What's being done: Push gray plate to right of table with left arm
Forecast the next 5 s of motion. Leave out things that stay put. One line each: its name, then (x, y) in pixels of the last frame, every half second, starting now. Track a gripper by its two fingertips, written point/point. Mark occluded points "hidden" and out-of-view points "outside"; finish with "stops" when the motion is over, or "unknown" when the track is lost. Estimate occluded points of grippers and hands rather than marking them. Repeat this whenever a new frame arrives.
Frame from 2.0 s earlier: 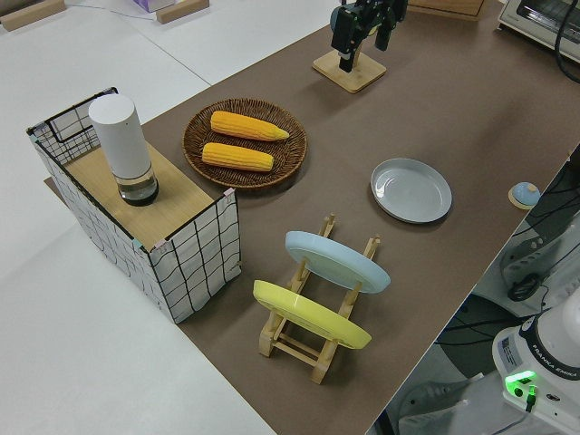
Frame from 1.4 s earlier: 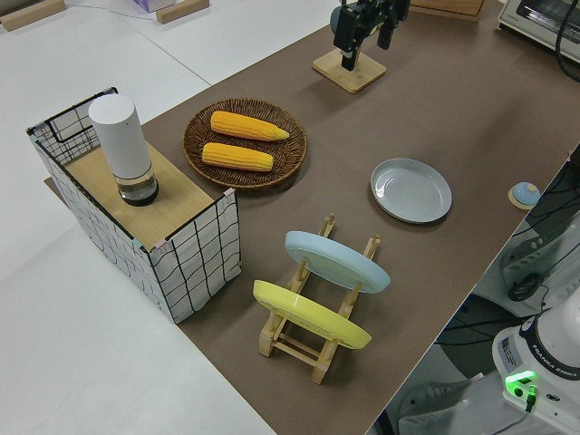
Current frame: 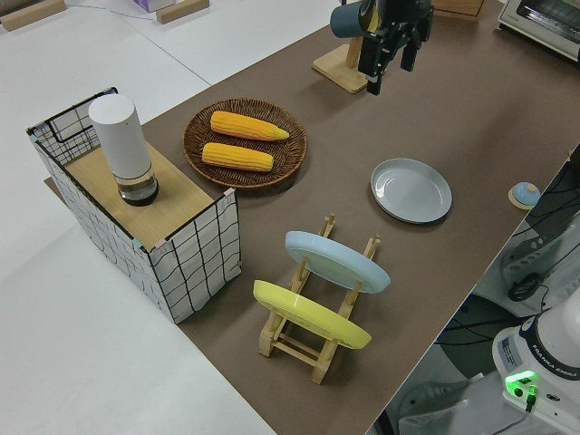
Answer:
gray plate: (411, 190) (411, 190) (411, 190) (411, 190) (411, 190) (411, 191) (411, 191) (411, 191) (417, 183) (424, 176) (435, 161)
black robot gripper: (373, 93)/(407, 70) (374, 126)/(404, 102) (374, 158)/(402, 134) (375, 190)/(400, 165) (382, 210)/(406, 184) (386, 215)/(404, 195) (389, 218)/(400, 204) (392, 221)/(396, 212) (399, 211)/(404, 204) (407, 202)/(411, 195) (419, 185)/(422, 179)

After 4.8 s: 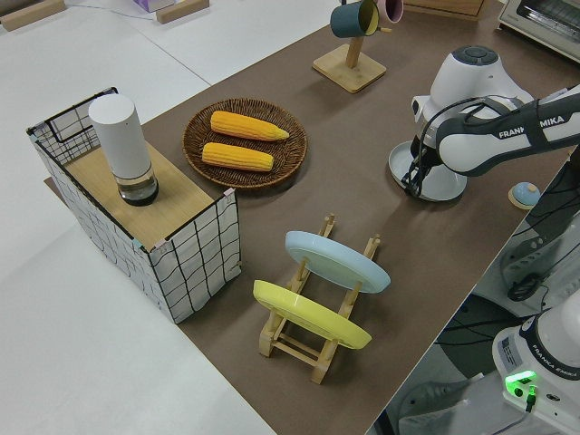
gray plate: (428, 171) (445, 146) (460, 129) (475, 114) (490, 99) (496, 92) (499, 87) stops
black robot gripper: (411, 197)/(415, 190) (430, 169)/(433, 163) (447, 150)/(451, 145) (465, 134)/(468, 129) (482, 118)/(485, 112) (488, 111)/(491, 106) (492, 106)/(495, 100) (490, 104)/(496, 97) (485, 103)/(496, 91) (481, 102)/(496, 86) (463, 101)/(485, 81)

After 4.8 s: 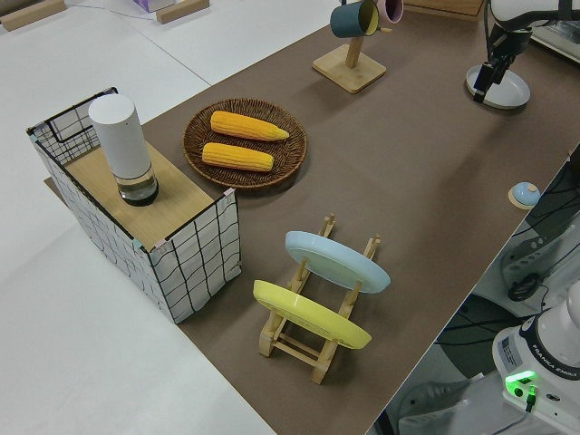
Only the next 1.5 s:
black robot gripper: (478, 101)/(497, 82) (440, 99)/(467, 79) (403, 97)/(437, 76) (370, 77)/(404, 56)

